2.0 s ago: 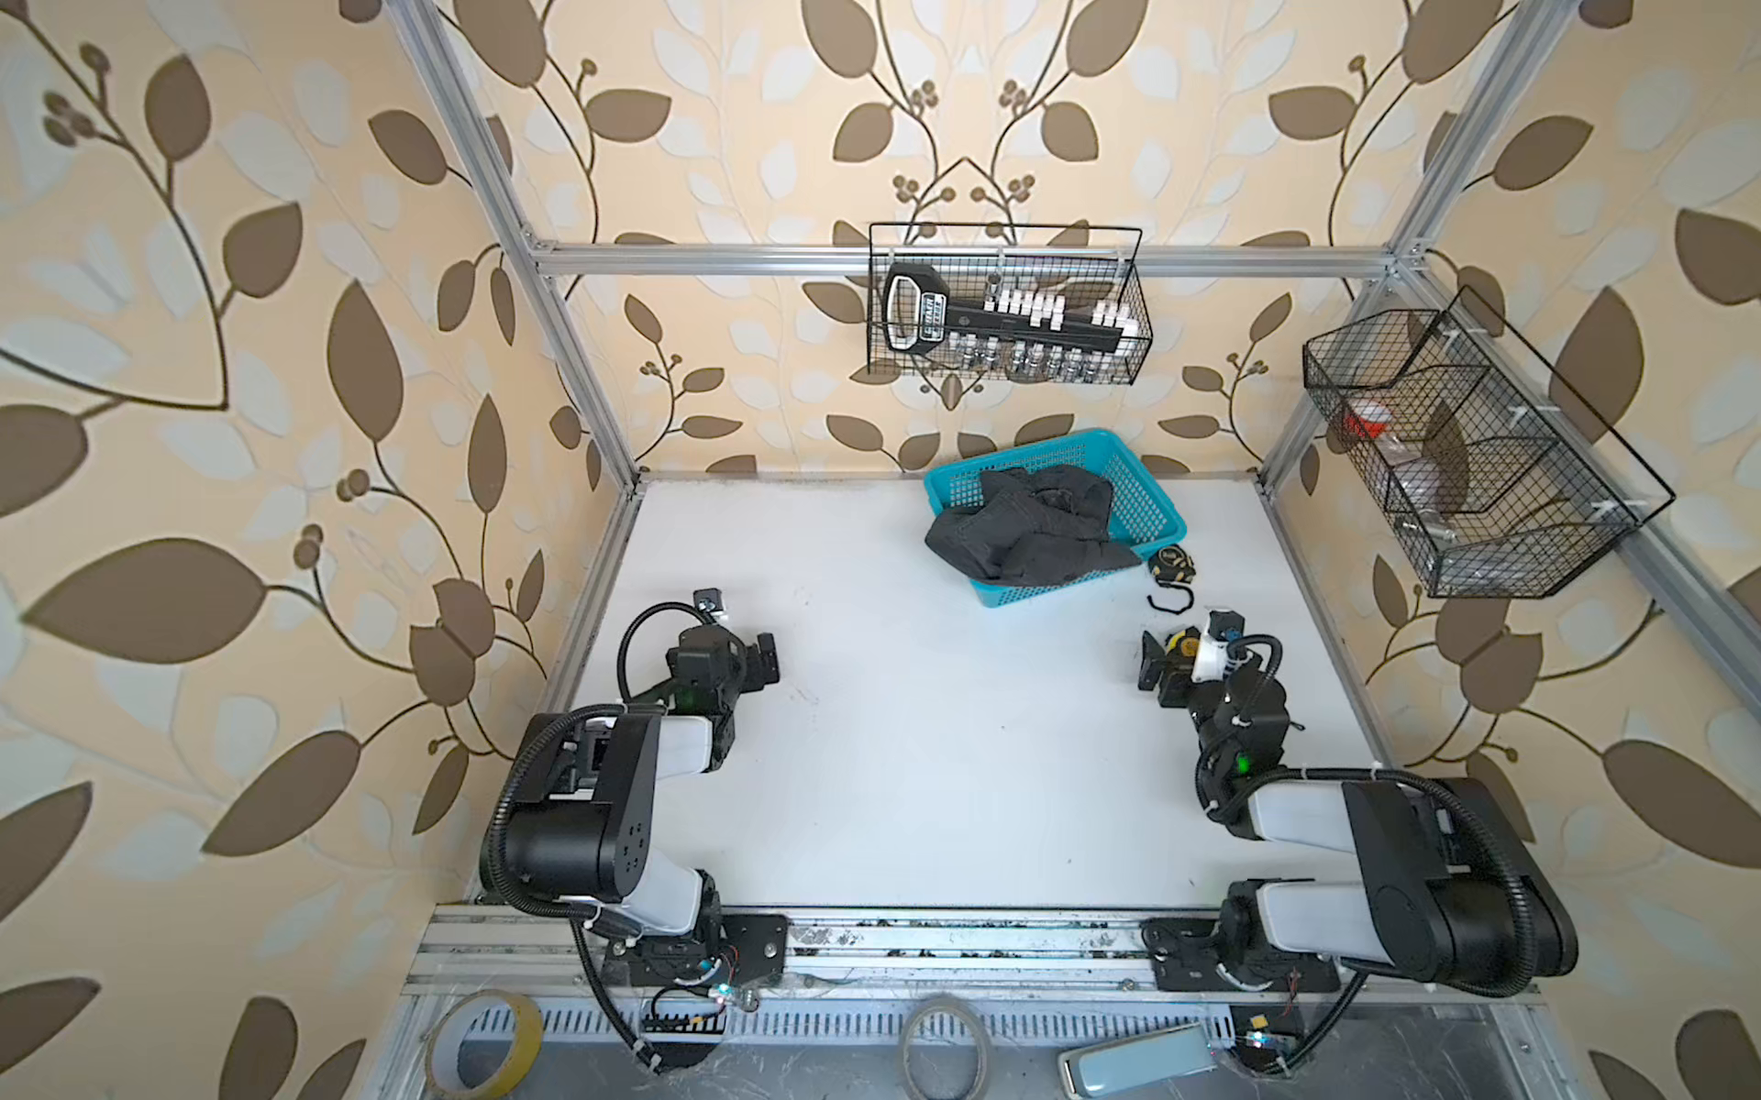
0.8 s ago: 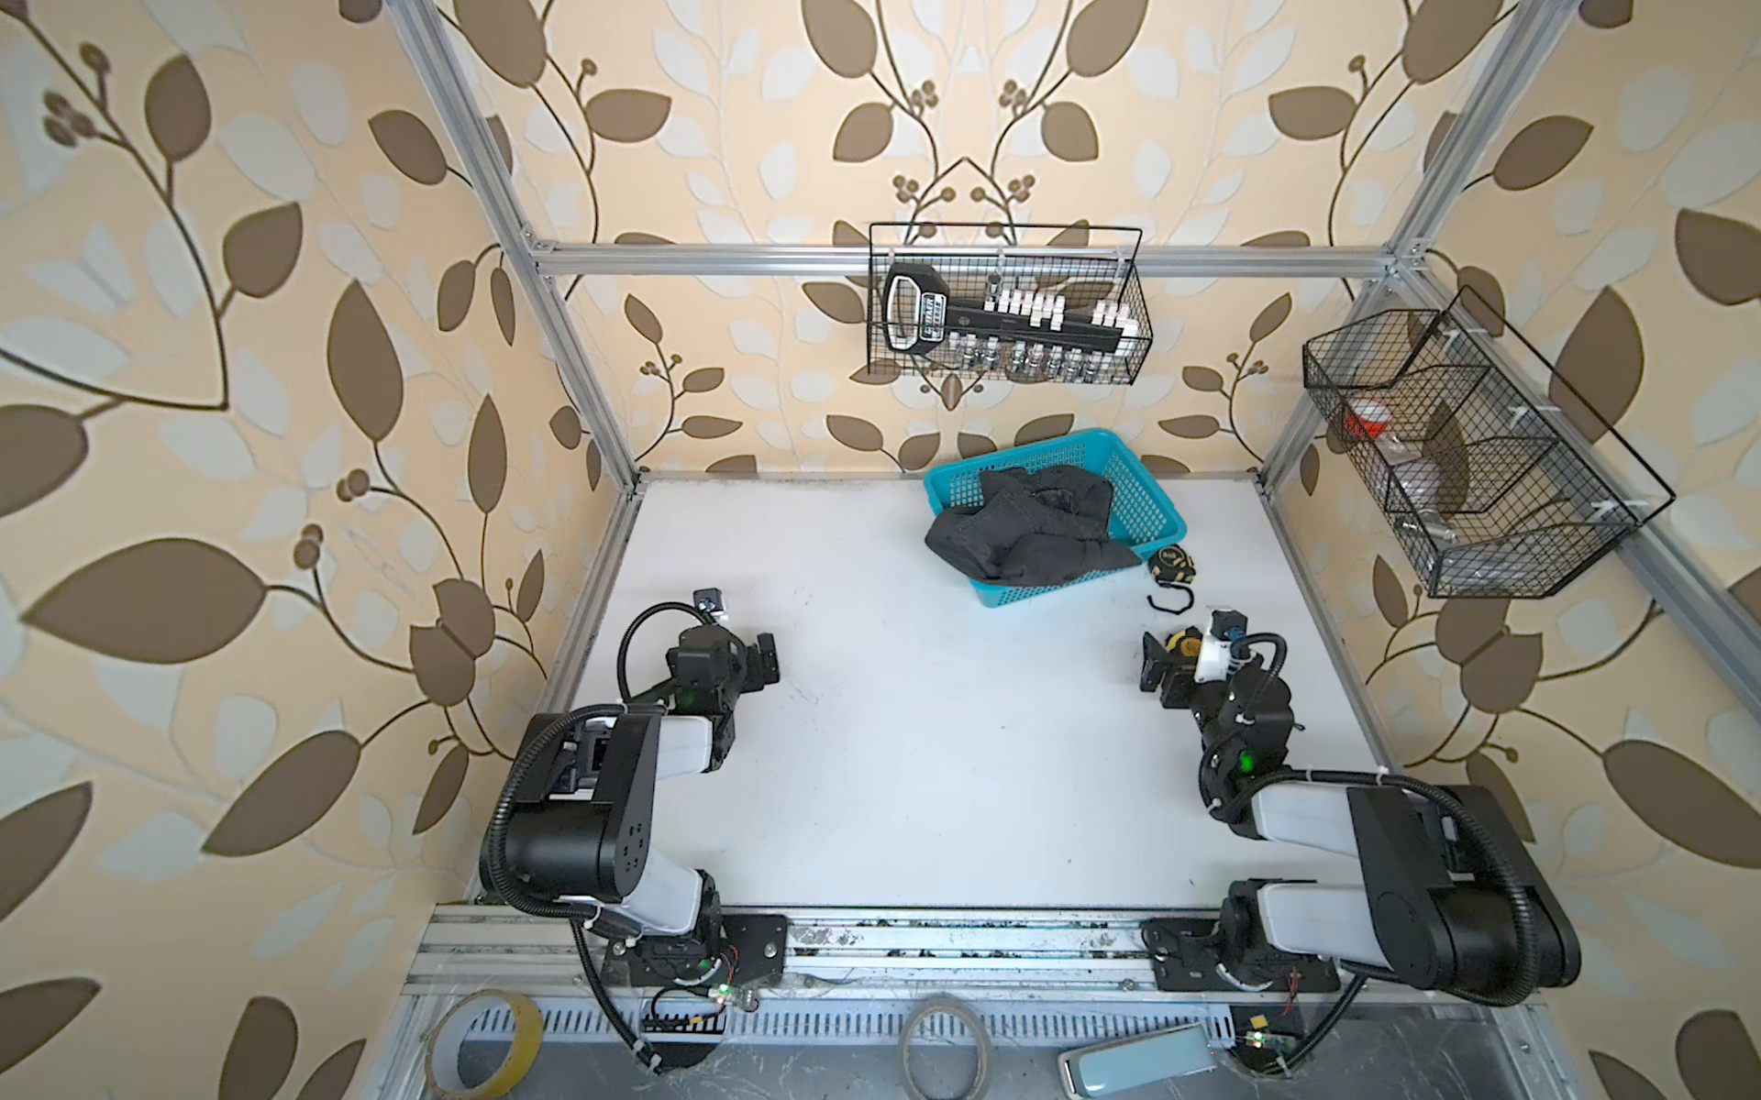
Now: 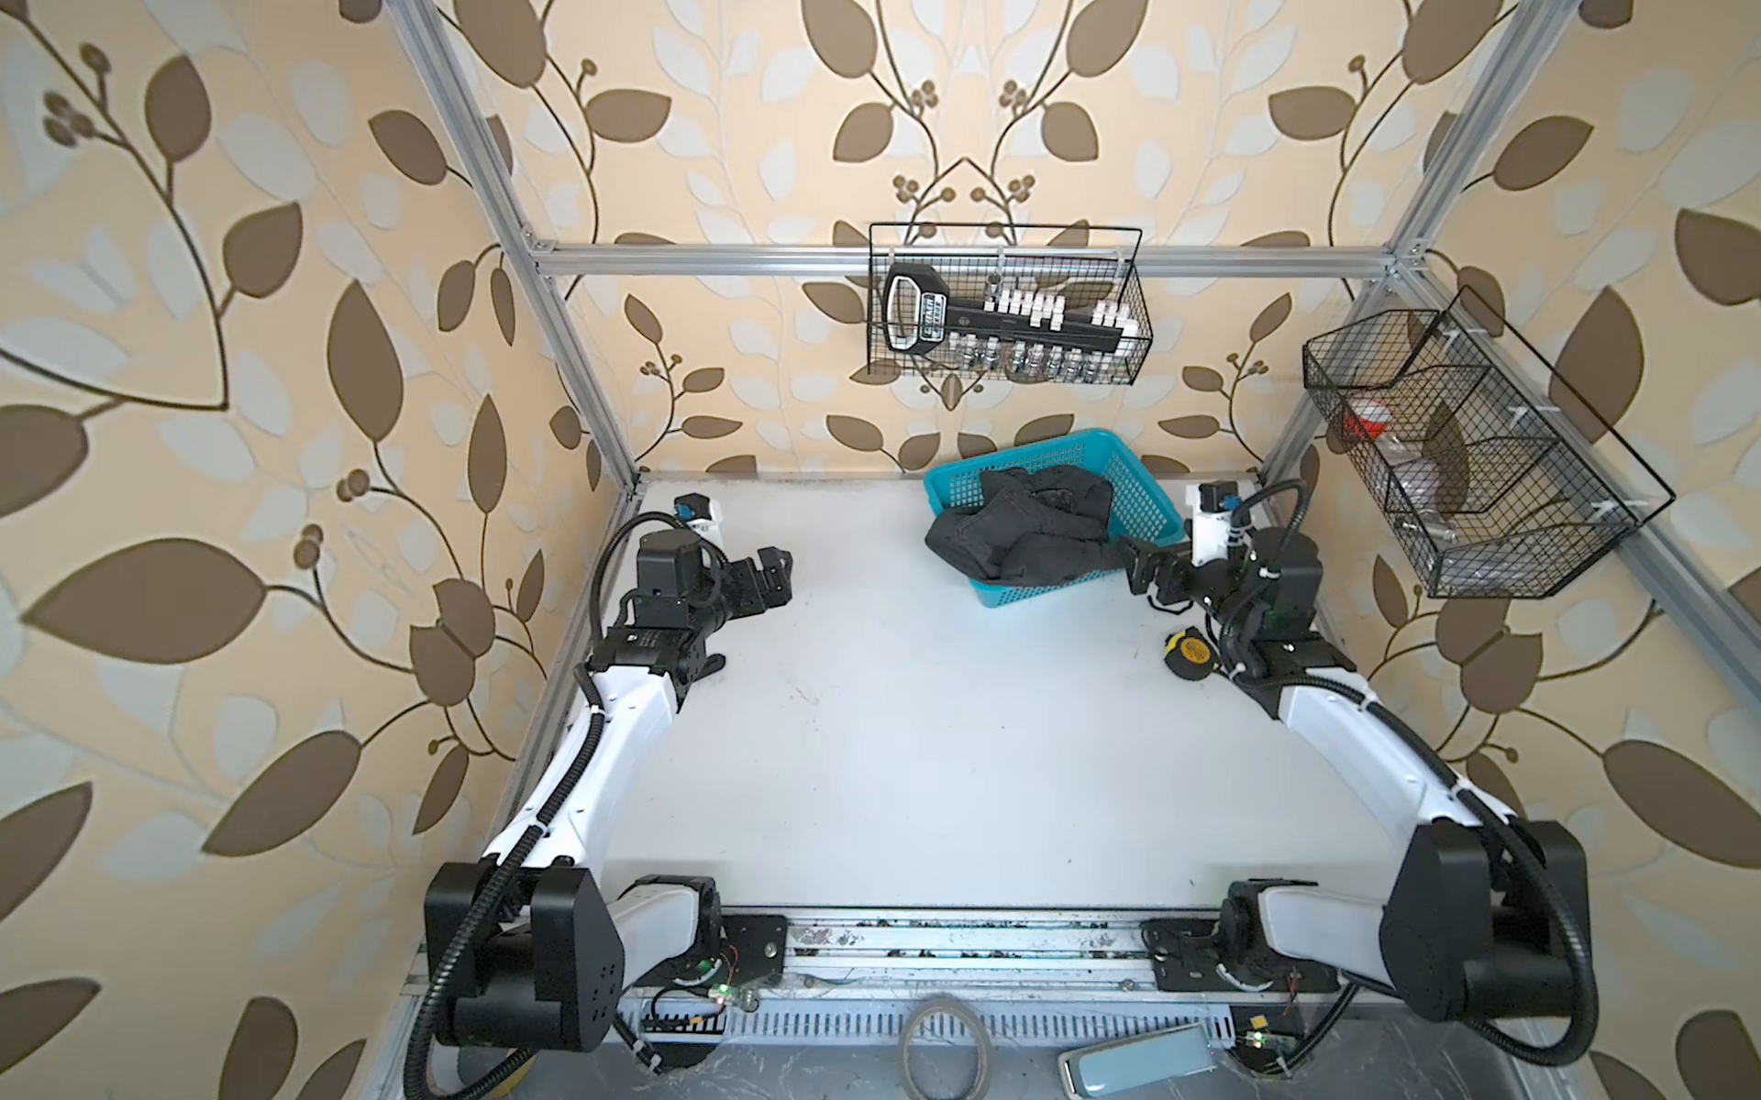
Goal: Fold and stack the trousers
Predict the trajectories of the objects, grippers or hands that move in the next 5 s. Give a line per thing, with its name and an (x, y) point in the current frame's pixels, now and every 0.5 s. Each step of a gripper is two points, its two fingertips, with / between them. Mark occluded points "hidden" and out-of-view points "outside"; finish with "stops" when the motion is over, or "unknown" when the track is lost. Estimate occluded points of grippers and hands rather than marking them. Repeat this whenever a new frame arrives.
dark grey trousers: (1029, 528) (1029, 528) (1025, 526) (1025, 525) (1034, 520) (1071, 505) (1095, 523) (1093, 589) (1088, 643) (1085, 667) (1082, 690)
teal plastic basket: (1054, 514) (1054, 514) (1054, 514) (1054, 514) (1054, 514) (1054, 520) (1054, 545) (1056, 592) (1062, 611) stops
robot's left gripper: (725, 571)/(788, 557) (843, 605)/(892, 590) (850, 591)/(898, 575) (850, 602)/(899, 586) (853, 604)/(901, 587) (858, 603)/(905, 586) (872, 614)/(917, 595) (889, 606)/(933, 588) stops
robot's right gripper: (1120, 538)/(1182, 525) (1043, 549)/(1089, 518) (1015, 535)/(1051, 495) (1009, 547)/(1025, 526) (1022, 512)/(1040, 493) (1066, 412)/(1095, 388) (1110, 380)/(1148, 348) (1132, 433)/(1167, 411) (1084, 564)/(1109, 550) (1093, 605)/(1146, 570) (1063, 723)/(1104, 668)

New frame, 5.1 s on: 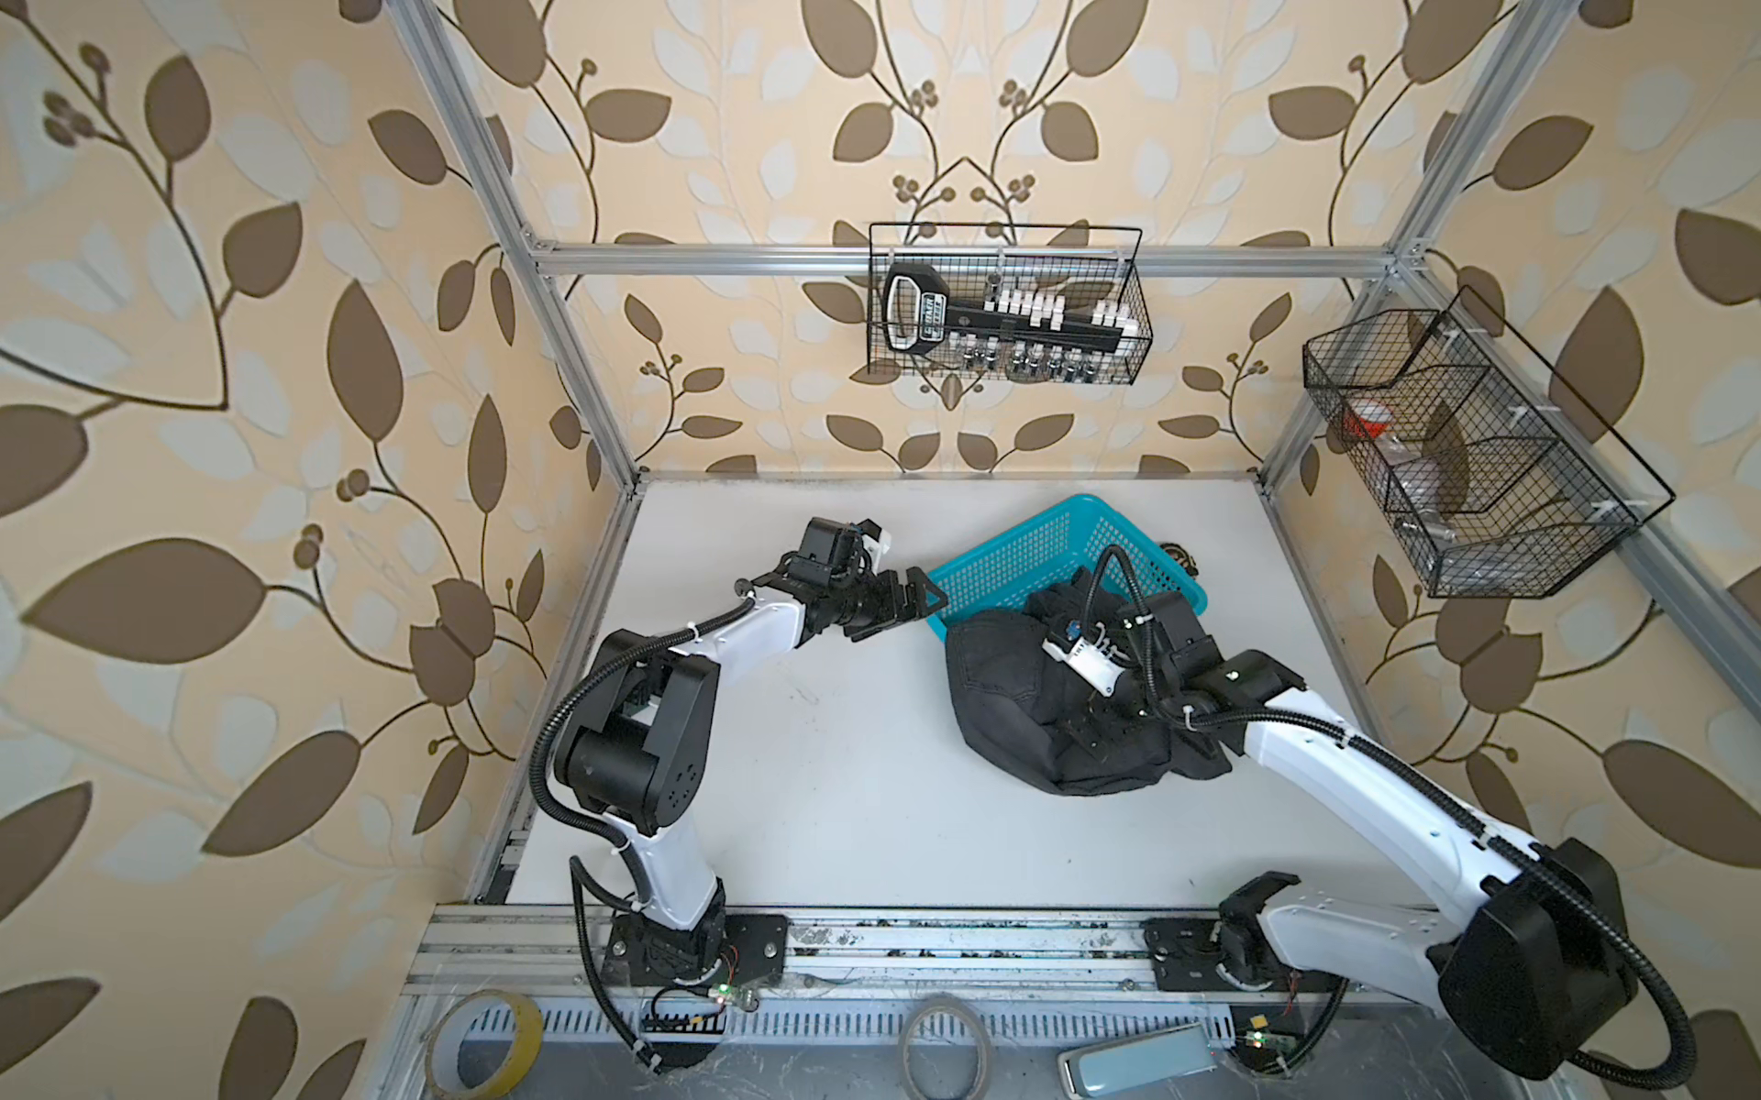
dark grey trousers: (1081, 696) (1090, 676) (1100, 650) (1107, 606) (1104, 611) (1079, 675) (1032, 734) (980, 737) (980, 740) (982, 737) (1004, 690)
teal plastic basket: (1065, 611) (1068, 599) (1068, 593) (1063, 584) (1049, 557) (1034, 531) stops
robot's left gripper: (901, 617)/(947, 600) (909, 628)/(958, 611) (927, 593)/(952, 577) (940, 577)/(946, 574) (927, 531)/(933, 528) (911, 494)/(917, 491) (899, 485)/(925, 472) (838, 470)/(896, 458) (831, 657)/(893, 646) (846, 726)/(881, 710) (882, 616)/(883, 615)
robot's right gripper: (1057, 727)/(1096, 673) (1081, 663)/(1083, 660) (1101, 611)/(1104, 608) (1125, 563)/(1130, 560) (1134, 570)/(1139, 566) (1093, 673)/(1096, 669) (1030, 713)/(1033, 710) (987, 736)/(1008, 692) (1040, 682)/(1079, 653) (1028, 701)/(1034, 698) (1060, 644)/(1061, 644)

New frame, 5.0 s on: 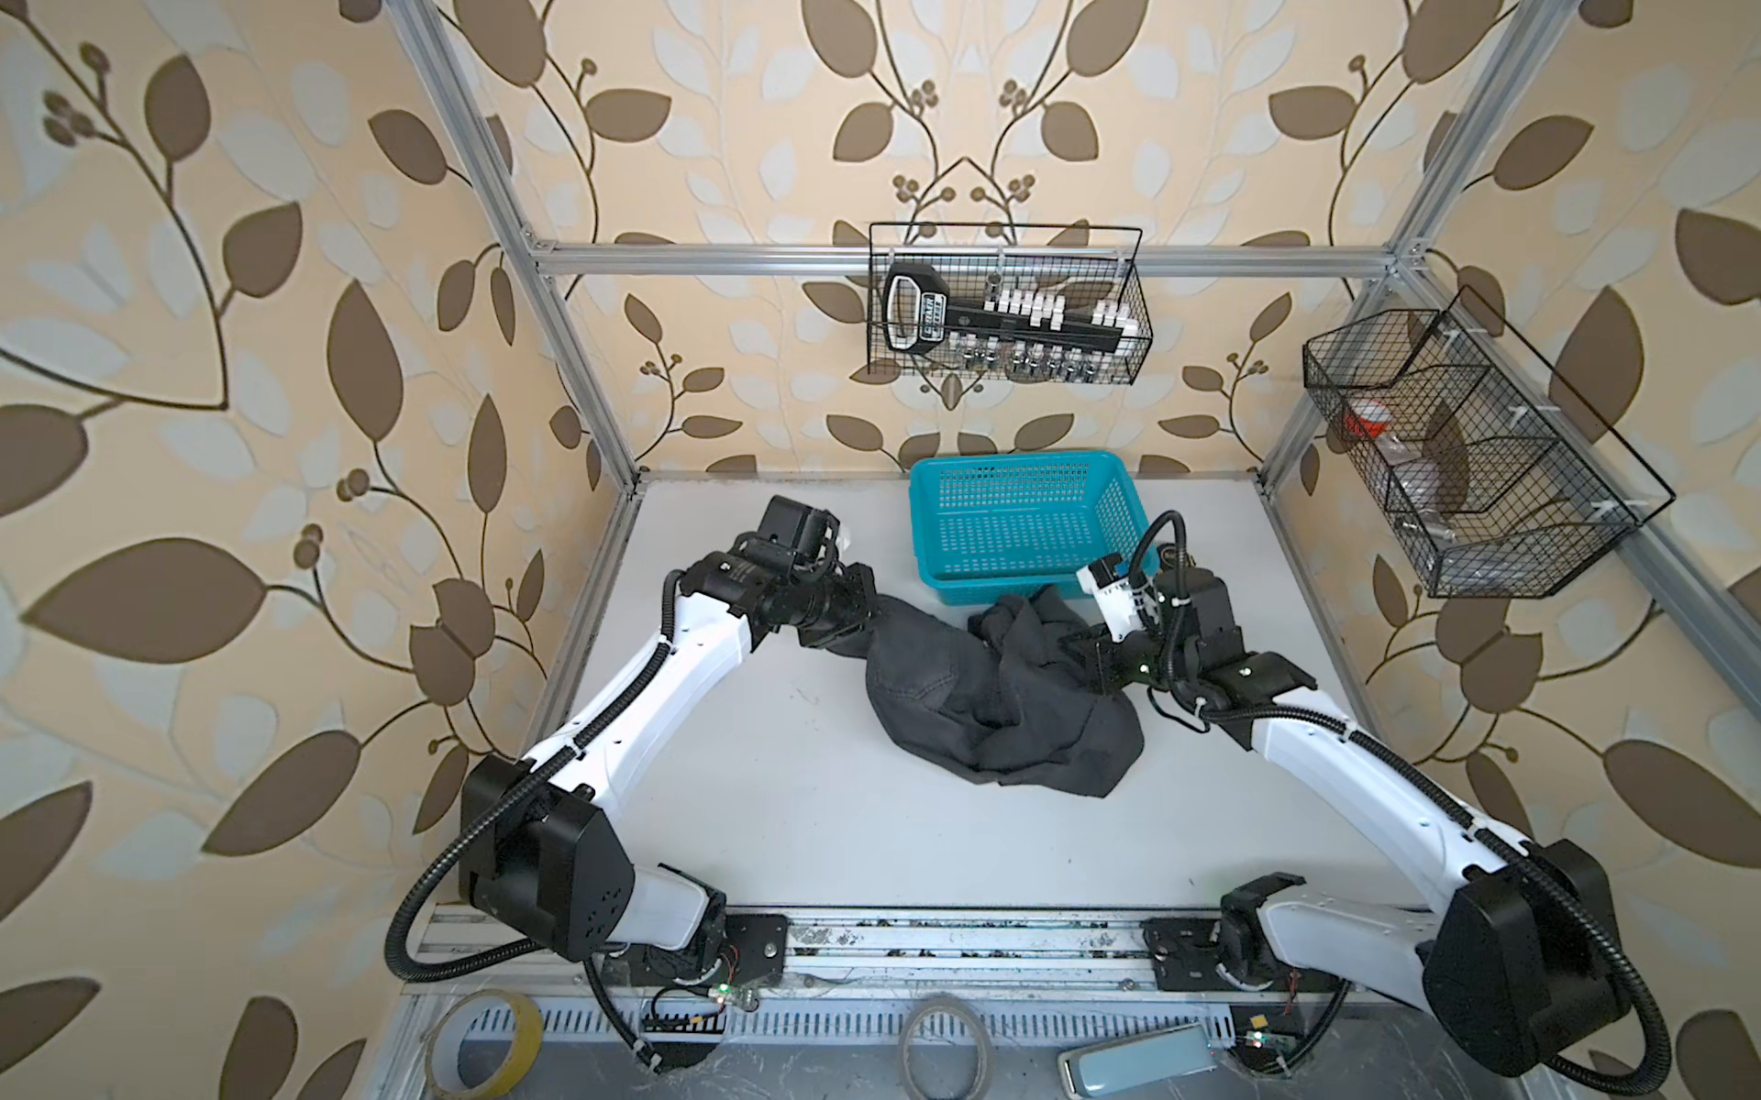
dark grey trousers: (1004, 690) (923, 689) (896, 714) (903, 722) (908, 726) (926, 733) (933, 737) (941, 739) (948, 735) (952, 720) (949, 718)
robot's left gripper: (882, 616)/(883, 615) (759, 588)/(761, 588) (759, 681)/(761, 680) (752, 682)/(753, 681) (747, 684)/(748, 684) (675, 687)/(677, 686) (671, 704)/(673, 702) (718, 681)/(722, 679) (747, 644)/(753, 643) (755, 609)/(771, 605) (741, 607)/(784, 594)
robot's right gripper: (1060, 644)/(1061, 644) (1048, 675)/(1053, 673) (1074, 728)/(1095, 721) (1073, 688)/(1105, 685) (1064, 651)/(1066, 651) (1160, 651)/(1162, 651) (1249, 711)/(1251, 712) (1200, 704)/(1202, 705) (1189, 696)/(1196, 698) (1159, 668)/(1194, 669) (1115, 721)/(1145, 687)

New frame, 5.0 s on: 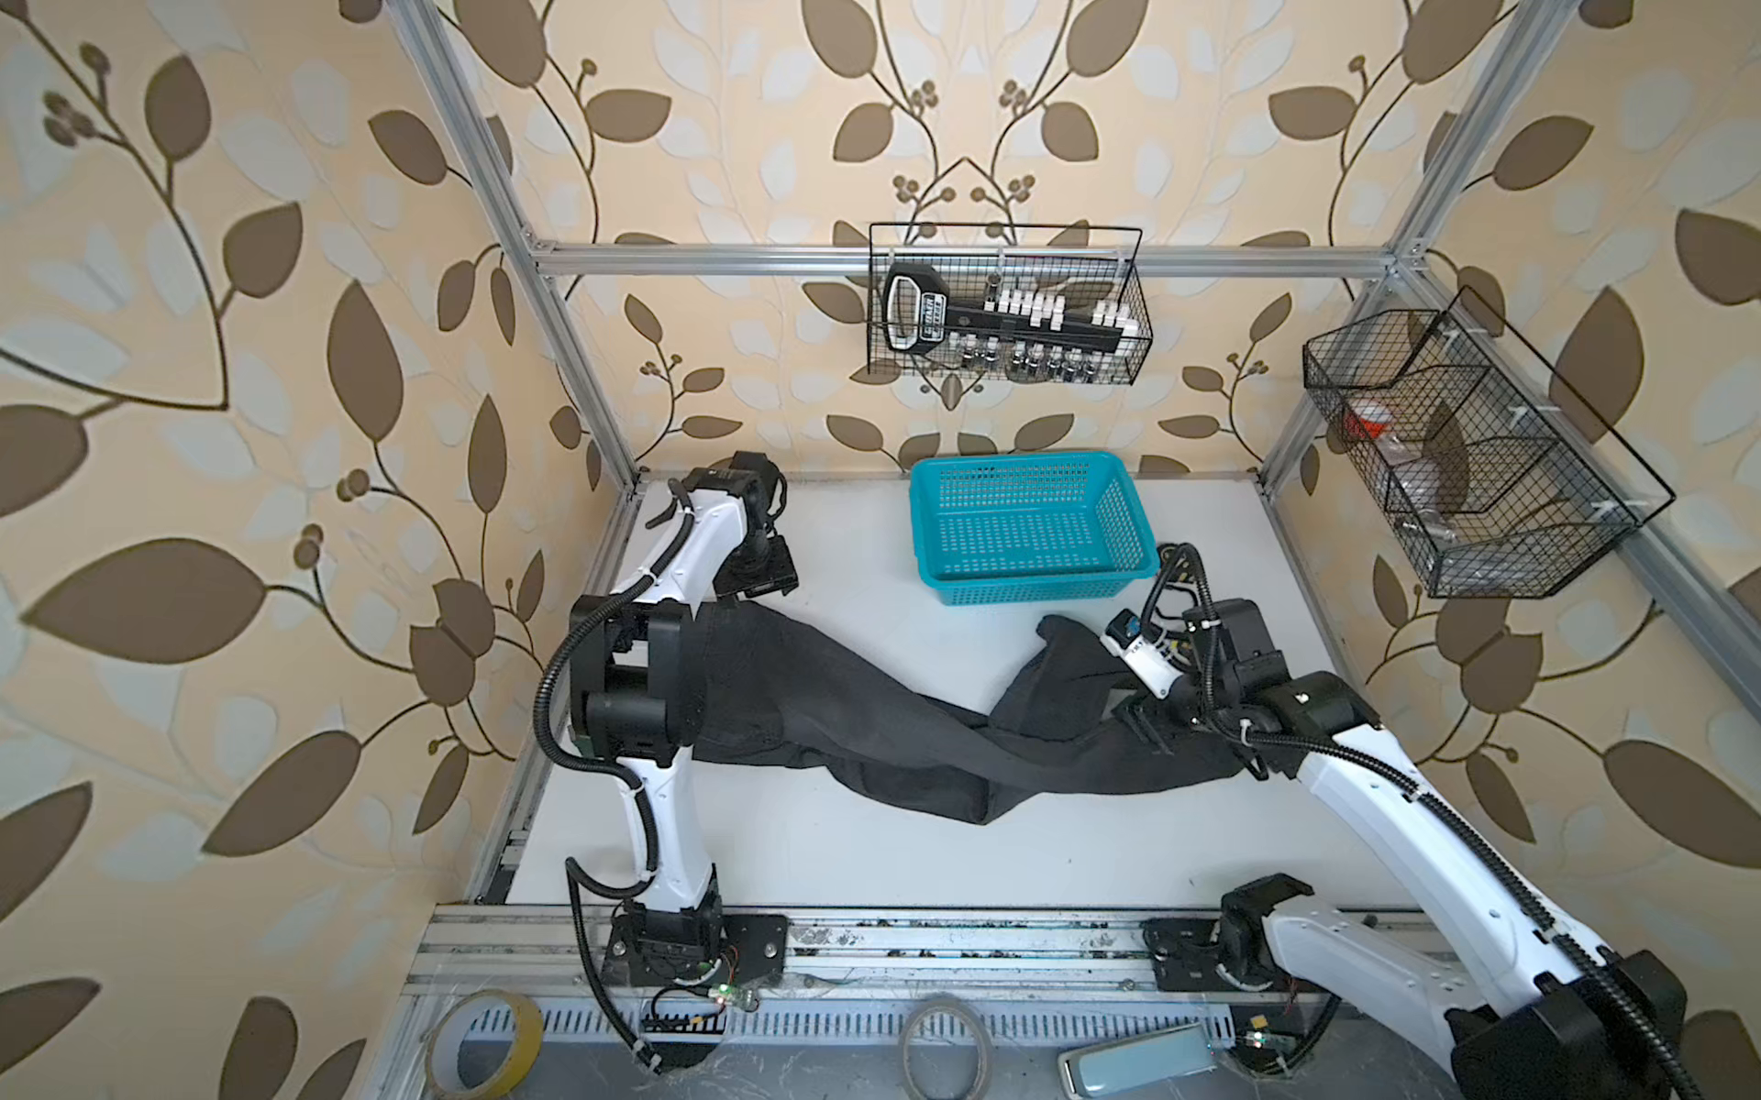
dark grey trousers: (949, 718) (947, 718) (942, 718) (956, 690) (961, 688) (959, 690) (962, 690) (963, 683) stops
robot's left gripper: (741, 604)/(782, 592) (757, 624)/(789, 607) (772, 622)/(774, 621) (757, 568)/(758, 567) (736, 560)/(774, 545) (698, 678)/(754, 651) (705, 748)/(751, 707) (733, 716)/(745, 704) (721, 655)/(724, 653) (719, 644)/(722, 642) (724, 619)/(759, 608)
robot's right gripper: (1114, 713)/(1146, 680) (1096, 766)/(1109, 721) (1101, 741)/(1101, 740) (1102, 625)/(1103, 624) (1086, 631)/(1105, 605) (1056, 742)/(1076, 685) (1038, 789)/(1047, 728) (1033, 757)/(1035, 750) (1050, 727)/(1051, 725) (1057, 728)/(1058, 724) (1033, 710)/(1039, 700)

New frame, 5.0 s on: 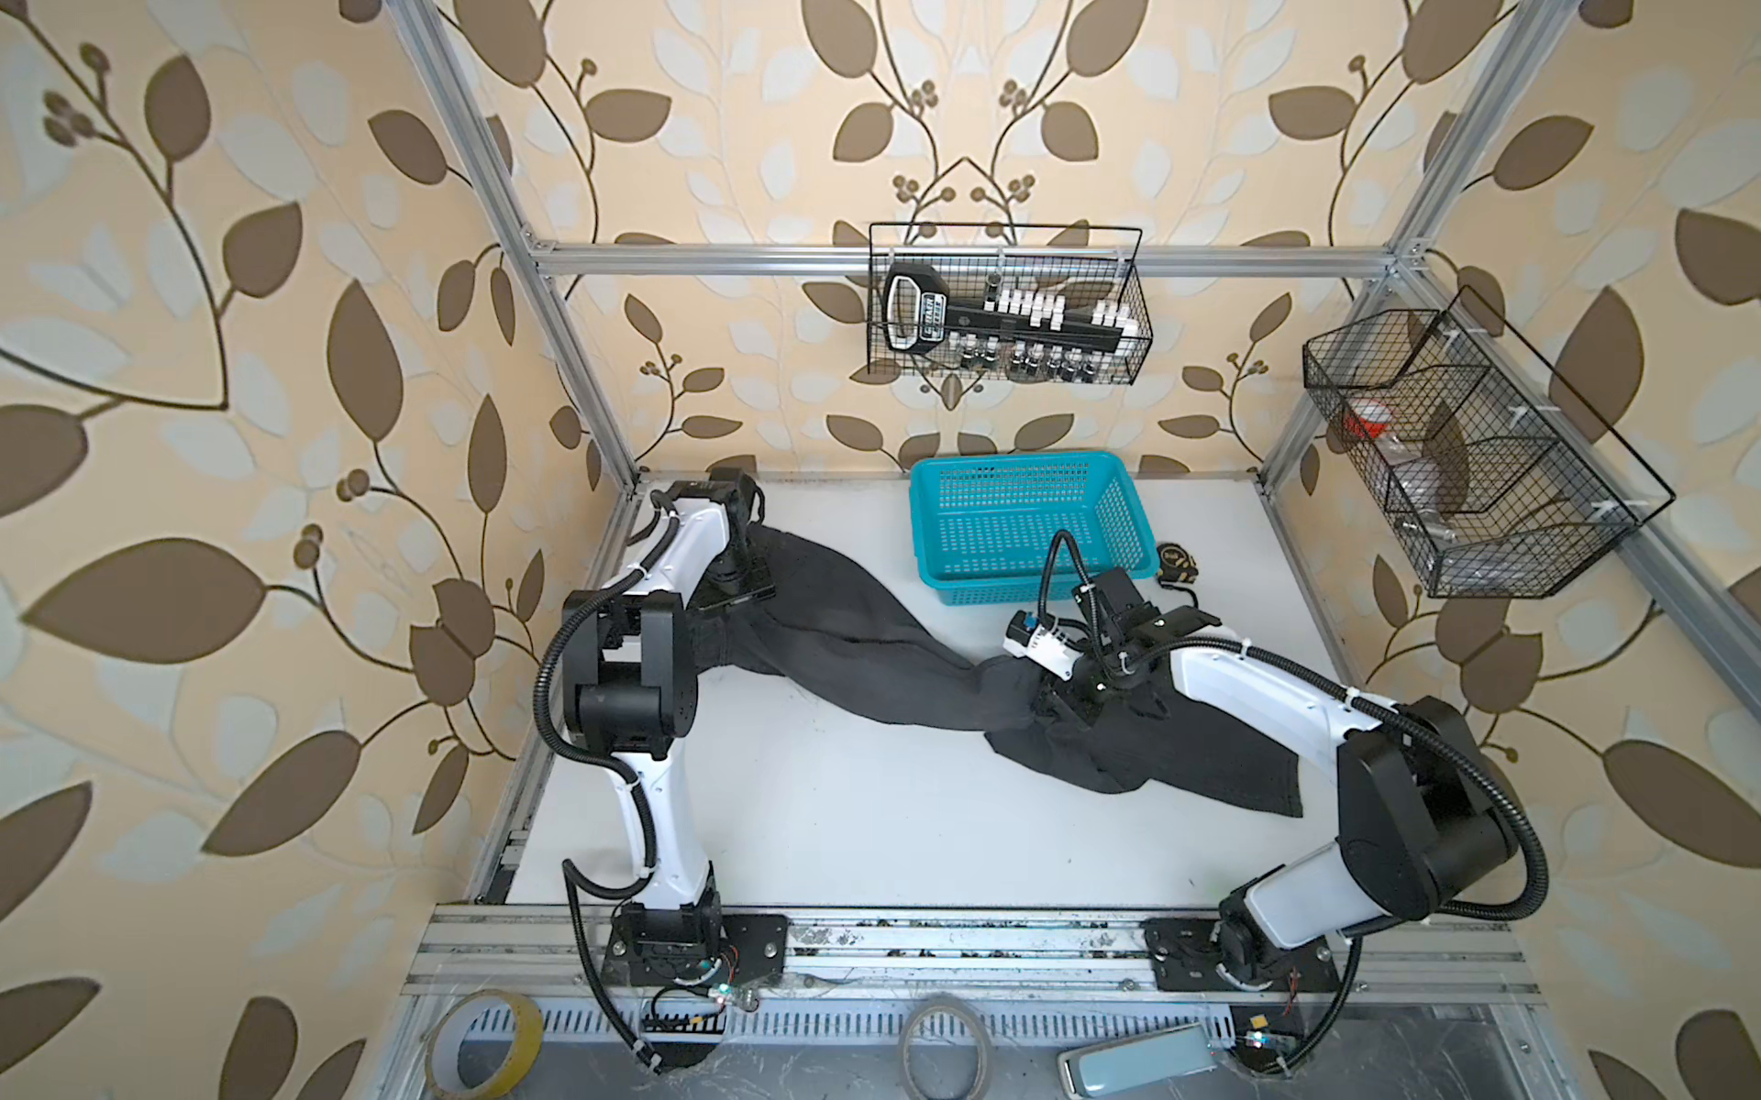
dark grey trousers: (971, 674) (972, 674) (974, 673) (975, 671) (979, 671) (975, 669) (971, 666) (969, 686) (961, 710) stops
robot's left gripper: (724, 619)/(759, 608) (699, 661)/(748, 635) (728, 682)/(758, 648) (744, 662)/(747, 659) (724, 621)/(726, 620) (705, 603)/(706, 602) (686, 601)/(687, 600) (689, 634)/(691, 633) (677, 635)/(679, 634) (672, 636)/(683, 631) (651, 652)/(691, 633)
robot's right gripper: (1033, 710)/(1039, 700) (1034, 710)/(1048, 694) (1054, 724)/(1070, 703) (1064, 741)/(1080, 714) (1056, 773)/(1072, 738) (1067, 759)/(1068, 758) (1151, 699)/(1152, 698) (1154, 768)/(1155, 767) (1112, 872)/(1108, 858) (1094, 843)/(1086, 799) (1096, 819)/(1098, 782)

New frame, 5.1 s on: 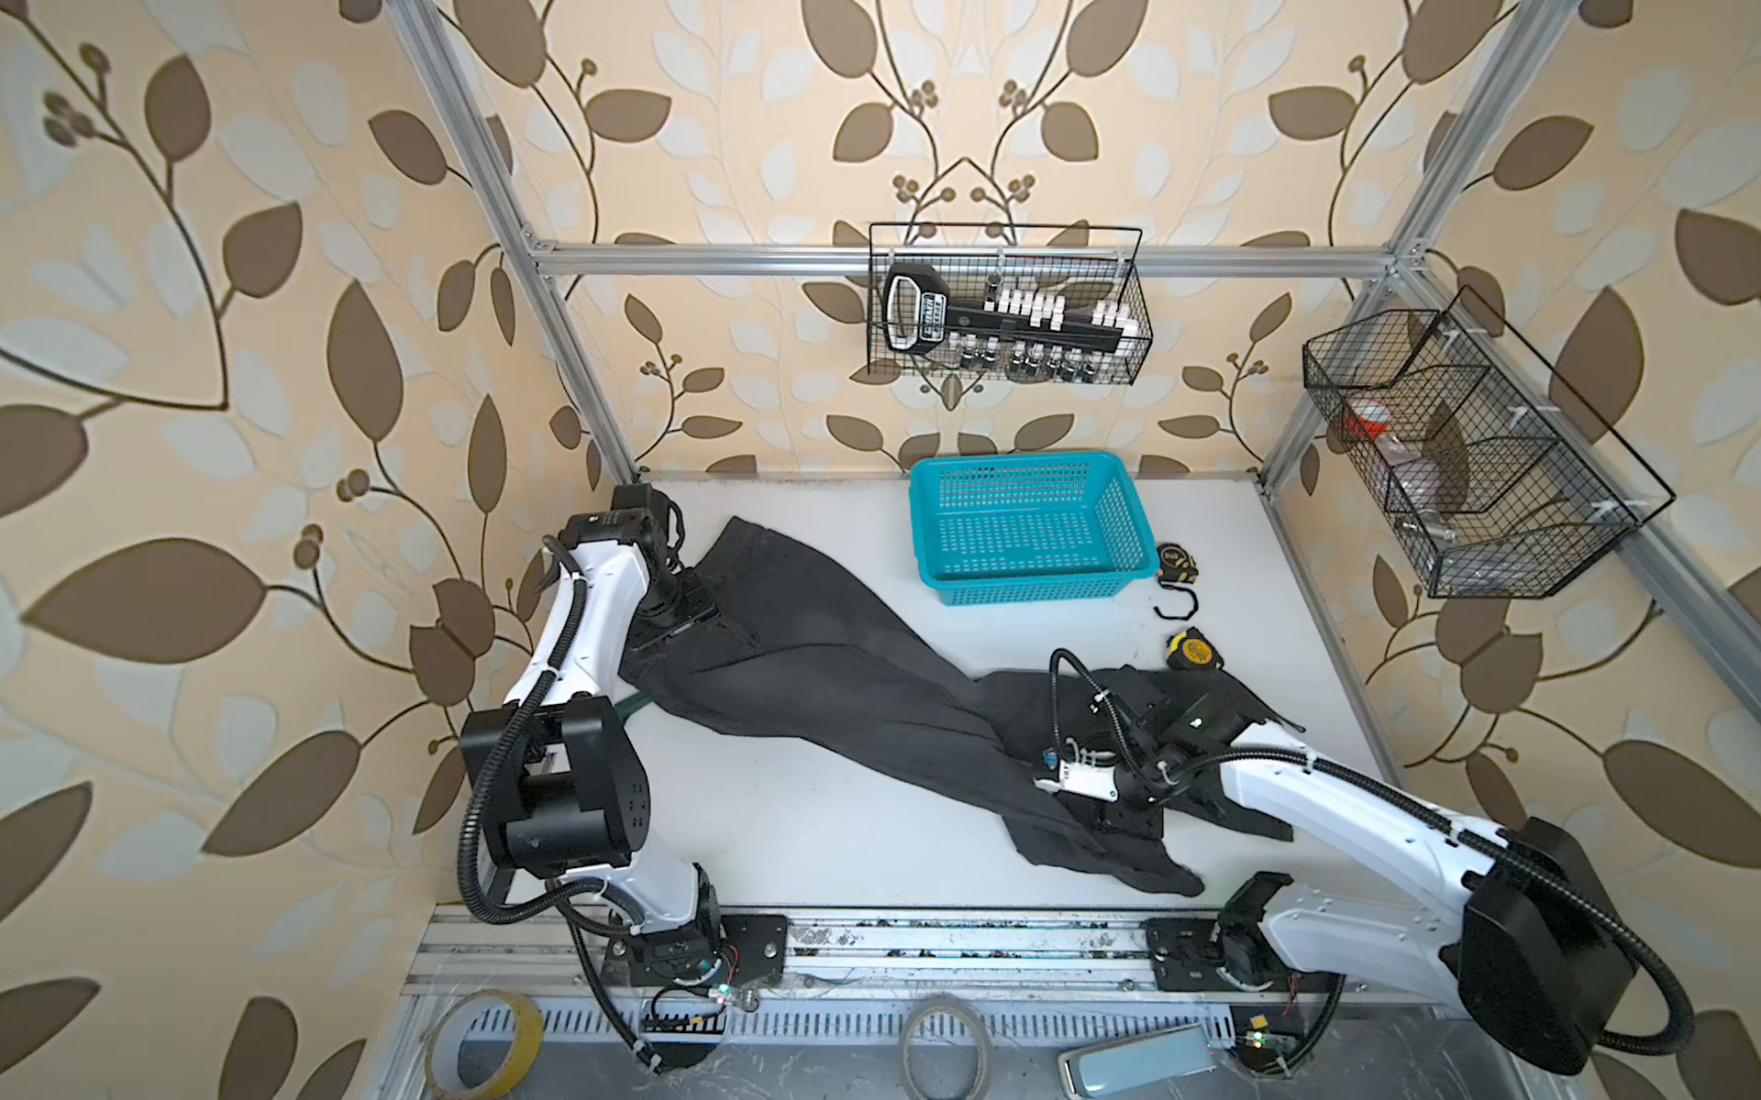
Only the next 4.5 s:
robot's left gripper: (667, 650)/(710, 626) (743, 672)/(782, 650) (728, 695)/(768, 679) (716, 688)/(756, 676) (734, 654)/(777, 637) (781, 627)/(822, 608) (780, 637)/(821, 619) (777, 646)/(818, 630) stops
robot's right gripper: (1096, 830)/(1098, 794) (1094, 821)/(1095, 812) (1161, 791)/(1161, 789) (1254, 819)/(1259, 809) (1173, 743)/(1194, 719) (1133, 707)/(1181, 711) (1155, 744)/(1203, 765) (1201, 776)/(1211, 781) (1256, 786)/(1268, 797) (1295, 788)/(1319, 811)

